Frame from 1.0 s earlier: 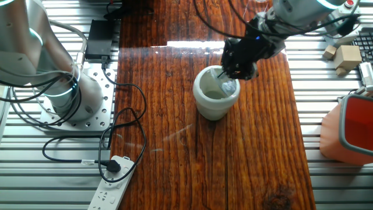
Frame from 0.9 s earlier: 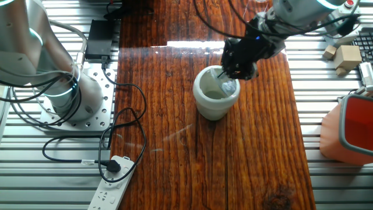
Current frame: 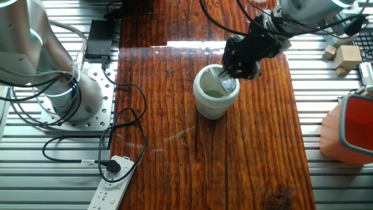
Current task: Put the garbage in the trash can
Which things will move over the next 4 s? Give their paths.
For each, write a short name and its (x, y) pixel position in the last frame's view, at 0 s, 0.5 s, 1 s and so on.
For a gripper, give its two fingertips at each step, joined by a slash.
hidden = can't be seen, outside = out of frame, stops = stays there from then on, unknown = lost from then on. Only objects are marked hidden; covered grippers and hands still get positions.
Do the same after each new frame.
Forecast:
gripper: (220, 77)/(220, 77) (215, 76)/(215, 76) (216, 76)/(216, 76) (218, 77)/(218, 77) (228, 77)/(228, 77) (231, 77)/(231, 77) (229, 73)/(229, 73) (232, 58)/(232, 58) (233, 57)/(233, 57)

